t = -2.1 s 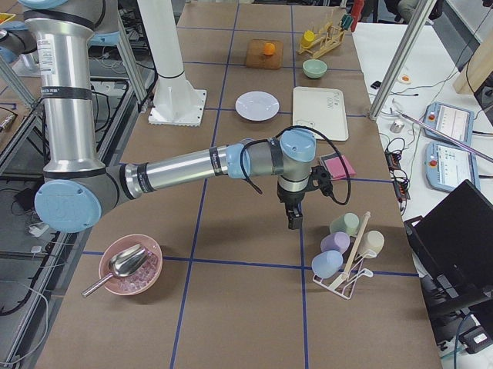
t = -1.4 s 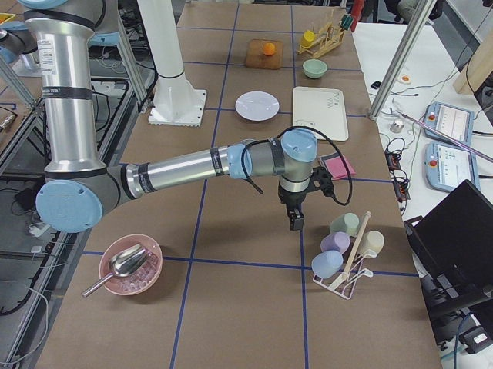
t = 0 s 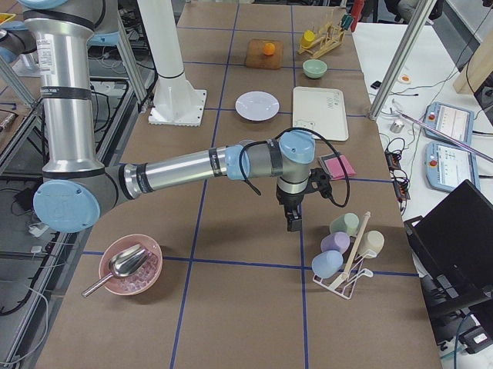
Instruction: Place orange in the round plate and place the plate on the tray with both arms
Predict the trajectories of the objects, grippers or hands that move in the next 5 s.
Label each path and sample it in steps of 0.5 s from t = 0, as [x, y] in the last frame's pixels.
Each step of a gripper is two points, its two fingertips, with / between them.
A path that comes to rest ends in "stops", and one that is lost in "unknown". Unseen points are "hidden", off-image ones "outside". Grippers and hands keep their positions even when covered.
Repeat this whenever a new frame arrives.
robot's left gripper: [279, 1]/[277, 7] [279, 1]/[277, 7] [279, 1]/[277, 7] [279, 1]/[277, 8] [281, 4]/[278, 10] [277, 21]/[274, 26] [272, 36]/[268, 42] [271, 45]/[266, 51] [270, 49]/[265, 55] [270, 50]/[265, 57] [268, 53]/[264, 58]

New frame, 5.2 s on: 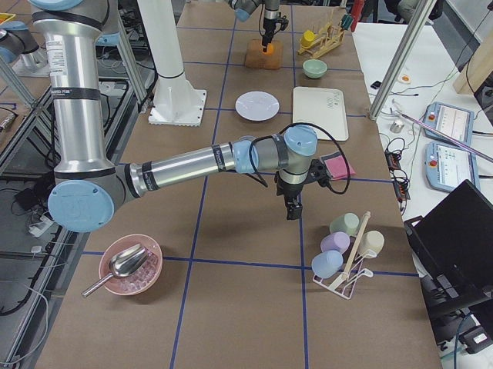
orange: [267, 48] [264, 66] [261, 84] [258, 96] [256, 106] [256, 107] hidden hidden hidden hidden [257, 107]
robot's left gripper: [267, 53]/[263, 57] [270, 60]/[269, 65] [260, 84]/[259, 91] [256, 100]/[255, 109] [254, 106]/[253, 114] [257, 104]/[255, 114] [260, 76]/[257, 85] [271, 49]/[266, 58] [282, 25]/[275, 33] [286, 18]/[279, 25] [287, 15]/[280, 23]
robot's right gripper: [280, 196]/[289, 218] [280, 182]/[291, 203] [280, 174]/[292, 193] [278, 172]/[291, 190] [278, 171]/[291, 189] [281, 158]/[292, 176] [278, 133]/[284, 151] [274, 109]/[273, 127] [268, 94]/[263, 112] [261, 101]/[254, 118] [258, 105]/[250, 121]

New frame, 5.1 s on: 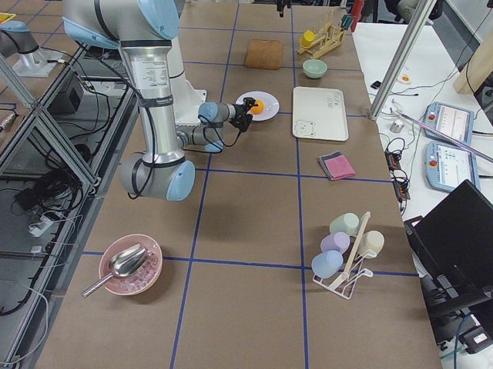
orange: [257, 107] [257, 107] [257, 107] [257, 107] [258, 106] [260, 105] [263, 103] [274, 101] [295, 98] [307, 101] [319, 104]
round white plate: [257, 106] [257, 106] [257, 106] [258, 106] [258, 105] [259, 104] [261, 102] [267, 99] [288, 96] [300, 99] [312, 103]
robot's right gripper: [257, 106]/[250, 121] [253, 107]/[246, 122] [252, 108]/[246, 123] [258, 107]/[252, 121] [261, 111]/[257, 121] [262, 110]/[258, 119] [261, 113]/[260, 115] [265, 108]/[265, 109] [289, 107]/[289, 108] [313, 111]/[313, 111] [318, 115]/[317, 116]

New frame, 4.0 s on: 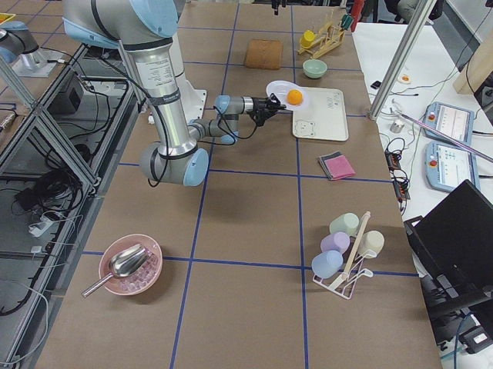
orange: [294, 98] [306, 101] [318, 104] [328, 107] stops
round white plate: [287, 95] [299, 99] [311, 102] [321, 106] stops
robot's left gripper: [282, 14]/[275, 21] [281, 11]/[274, 18] [281, 11]/[274, 18] [281, 11]/[274, 18] [281, 11]/[274, 18] [281, 11]/[274, 18] [281, 10]/[274, 17] [280, 7]/[272, 14] [279, 4]/[271, 10] stops
robot's right gripper: [286, 107]/[286, 108] [312, 110]/[311, 111] [317, 115]/[317, 116] [318, 112]/[316, 116] [313, 101]/[305, 116] [295, 105]/[288, 122] [292, 137]/[293, 157] [296, 181]/[306, 201] [293, 209]/[307, 231] [280, 221]/[295, 244] [273, 221]/[287, 245]

